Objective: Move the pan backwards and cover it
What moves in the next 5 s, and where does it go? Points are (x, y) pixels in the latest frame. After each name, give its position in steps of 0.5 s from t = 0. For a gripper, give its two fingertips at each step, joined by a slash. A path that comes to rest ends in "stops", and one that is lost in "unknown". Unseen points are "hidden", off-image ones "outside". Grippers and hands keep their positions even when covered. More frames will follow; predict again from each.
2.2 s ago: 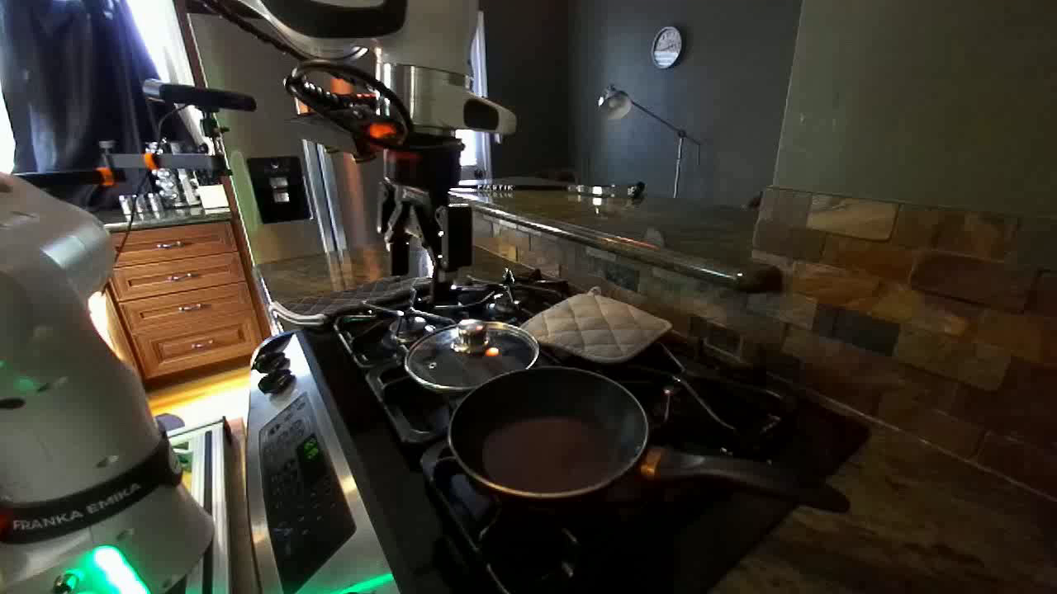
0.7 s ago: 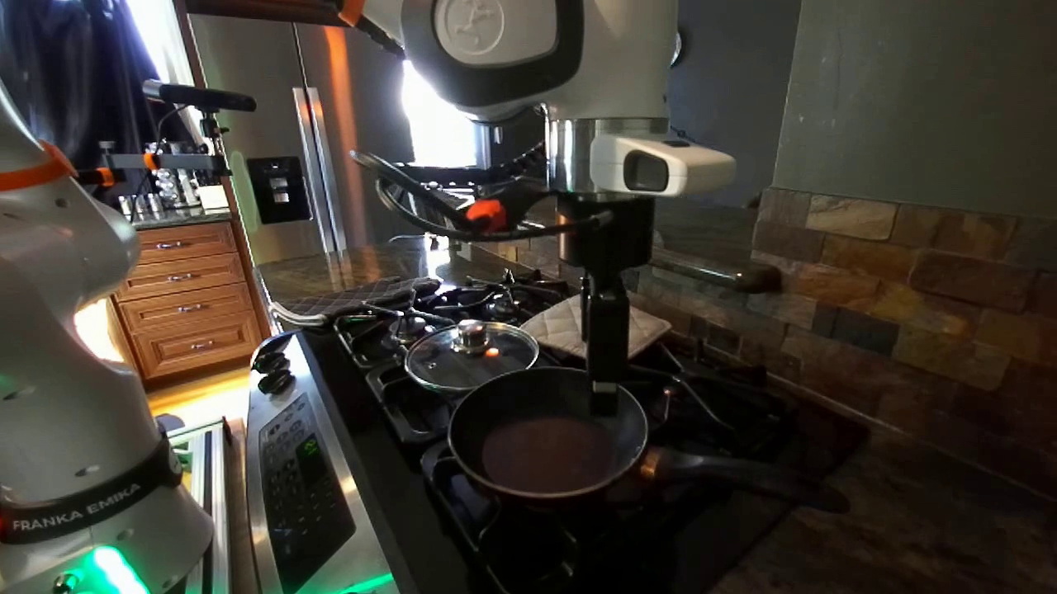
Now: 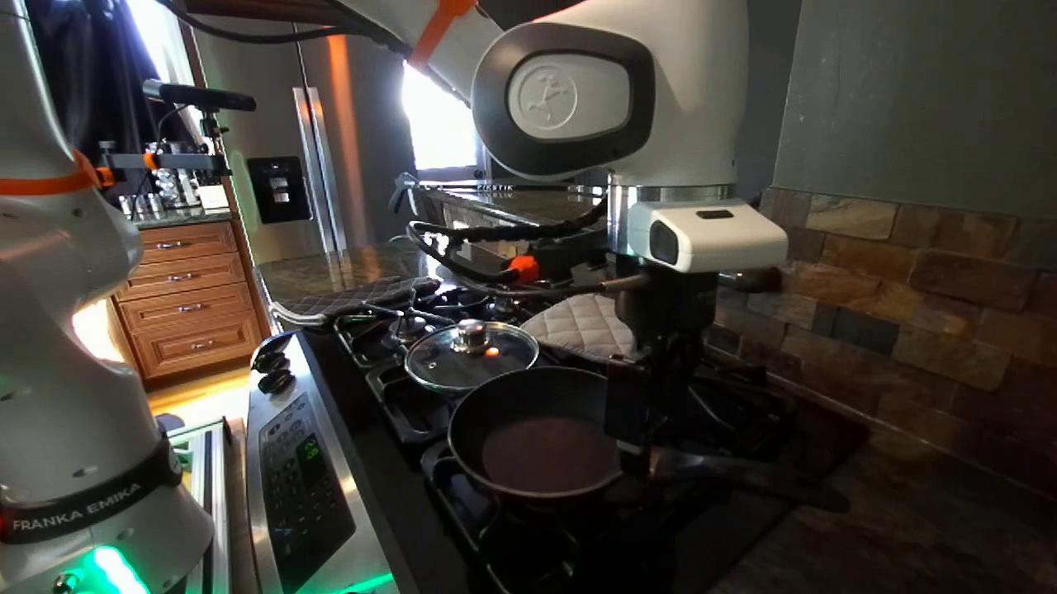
black frying pan: (576, 444) (576, 444) (576, 444) (576, 443) (583, 437) (594, 430) (609, 421) (645, 405) (675, 393) (700, 381) (714, 373)
gripper: (638, 473)/(672, 420) (646, 469)/(679, 421) (645, 476)/(676, 429) (646, 486)/(666, 455) (650, 486)/(665, 462) (650, 484)/(667, 460) (674, 464)/(694, 444) (701, 453)/(725, 436) (728, 436)/(754, 421) (759, 428)/(784, 414) (769, 417)/(792, 403)

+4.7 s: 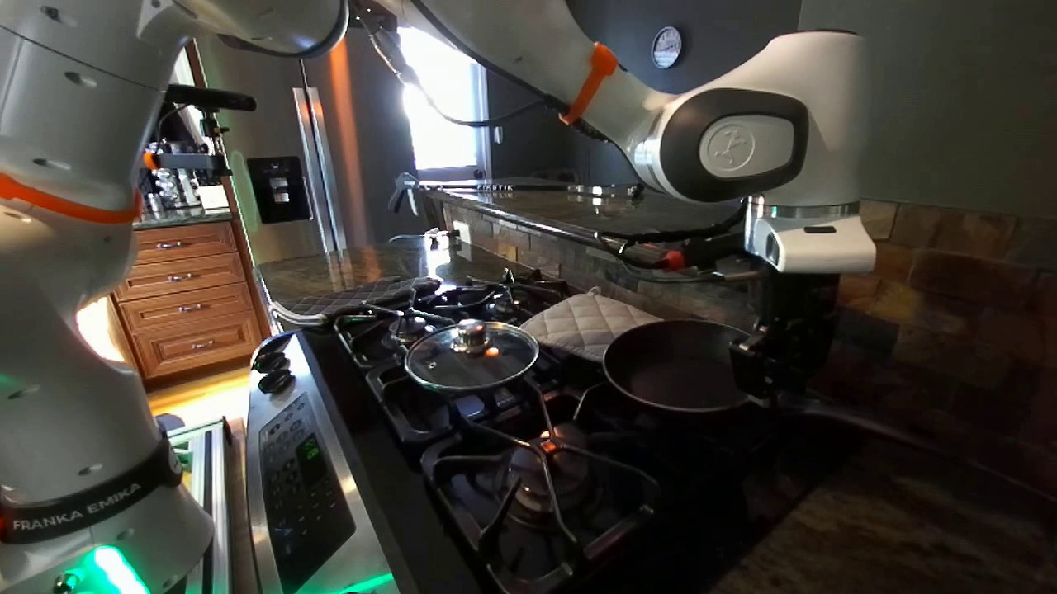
gripper: (765, 424)/(790, 410) (770, 414)/(793, 400) (772, 413)/(794, 399) (763, 418)/(795, 397) (771, 390)/(809, 362) (723, 303)/(746, 278) (588, 279)/(599, 258) (536, 298)/(529, 279) (542, 310)/(523, 291) (589, 296)/(570, 275) (594, 320)/(575, 298)

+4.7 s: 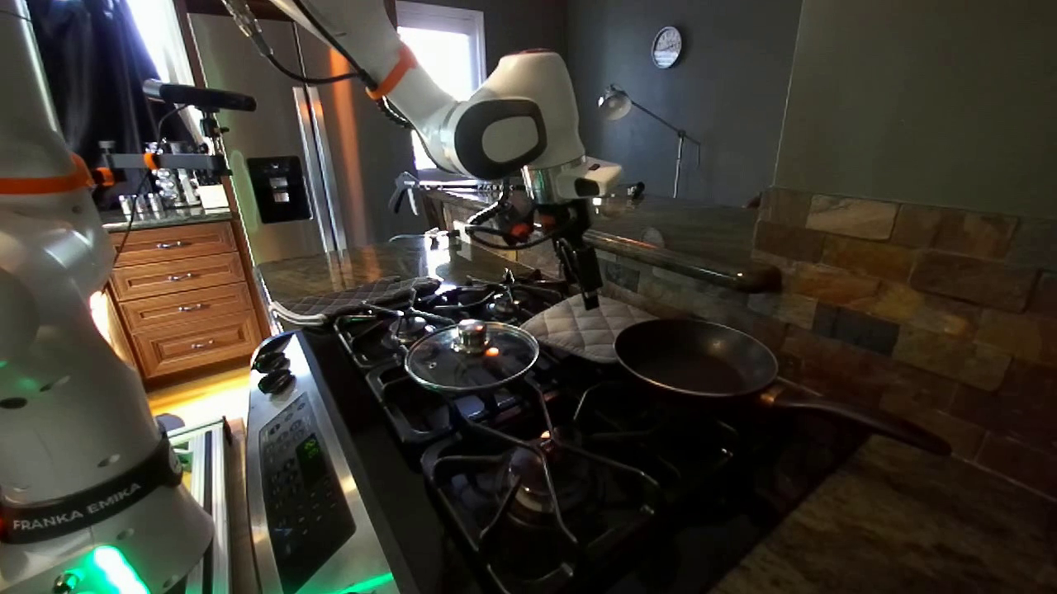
grey quilted pot holder: (593, 327) (597, 326) (600, 325) (600, 323) (585, 318) (550, 309) (514, 300) (489, 298) (484, 310) (478, 327) (473, 343)
gripper: (593, 306)/(574, 284) (594, 329)/(575, 307) (596, 336)/(581, 319) (593, 331)/(589, 326) (575, 315)/(573, 312) (548, 292)/(546, 290) (499, 279)/(497, 277) (469, 290)/(467, 287) (469, 301)/(467, 298) (470, 311)/(465, 303) (476, 314)/(461, 293)

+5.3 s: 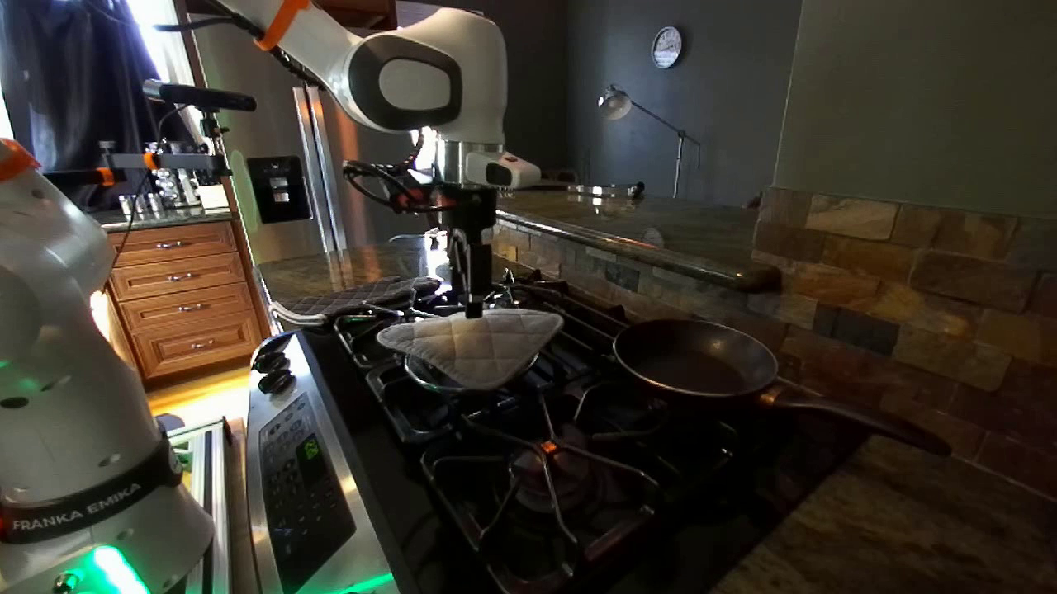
glass lid with metal knob: (472, 355) (472, 355) (472, 355) (472, 355) (471, 355) (472, 355) (476, 356) (487, 350) (506, 334) (536, 310) (587, 300)
grey quilted pot holder: (472, 345) (472, 345) (472, 346) (472, 348) (472, 345) (473, 345) (477, 346) (489, 341) (507, 324) (539, 297) (590, 285)
gripper: (475, 317)/(460, 293) (468, 331)/(455, 306) (480, 336)/(468, 314) (477, 339)/(464, 314) (473, 341)/(466, 326) (473, 341)/(466, 327) (476, 342)/(471, 328) (489, 338)/(484, 323) (506, 322)/(500, 308) (531, 295)/(525, 282) (588, 272)/(580, 259)

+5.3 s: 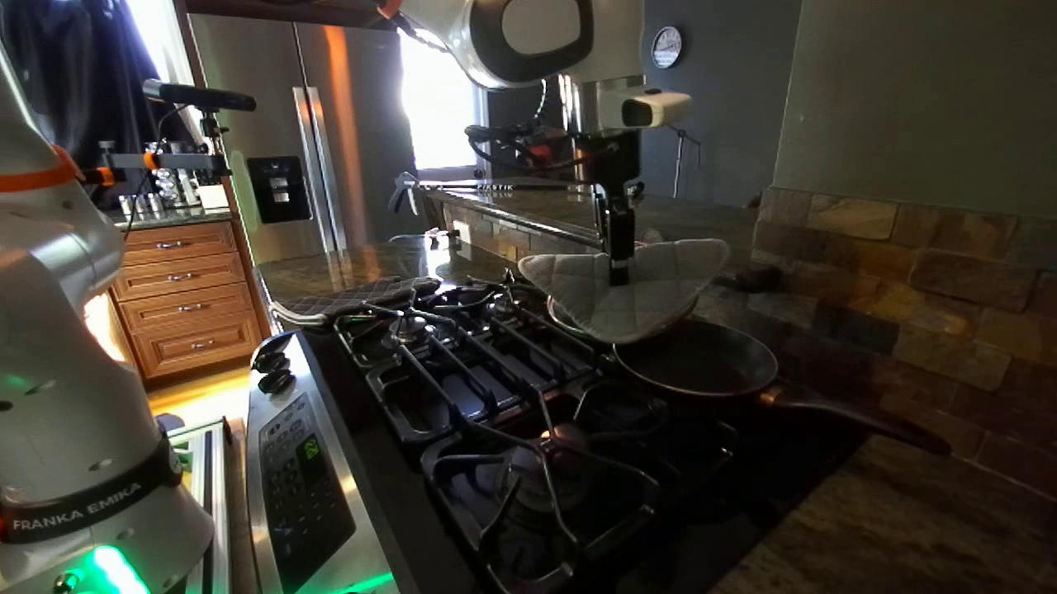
glass lid with metal knob: (621, 304) (663, 322) (672, 330) (680, 336) (687, 343) (690, 346) (692, 351) stops
grey quilted pot holder: (624, 287) (668, 304) (678, 312) (686, 319) (694, 327) (698, 330) (702, 333) (704, 338) (705, 342) stops
gripper: (619, 284)/(611, 268) (663, 301)/(653, 284) (676, 303)/(666, 287) (682, 313)/(672, 296) (687, 321)/(677, 304) (691, 324)/(682, 307) (692, 328)/(684, 310) (694, 333)/(687, 315) (699, 333)/(688, 308) (706, 324)/(692, 295) (712, 325)/(699, 296)

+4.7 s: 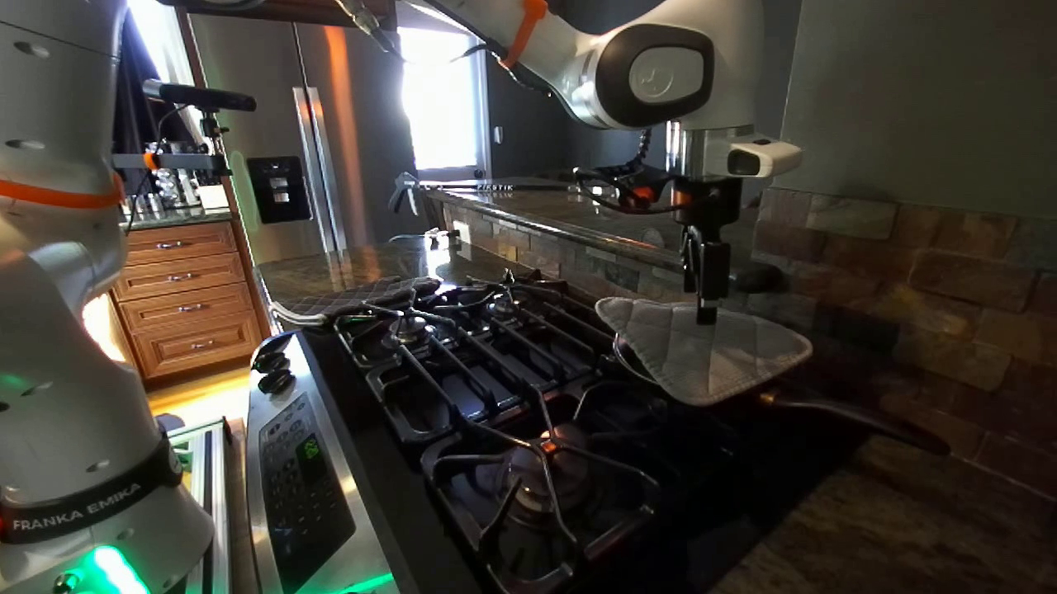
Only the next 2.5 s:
gripper: (707, 324)/(693, 295) (715, 329)/(702, 301) (717, 334)/(704, 304) (713, 291)/(697, 264) (684, 232)/(663, 215) (671, 225)/(651, 211)

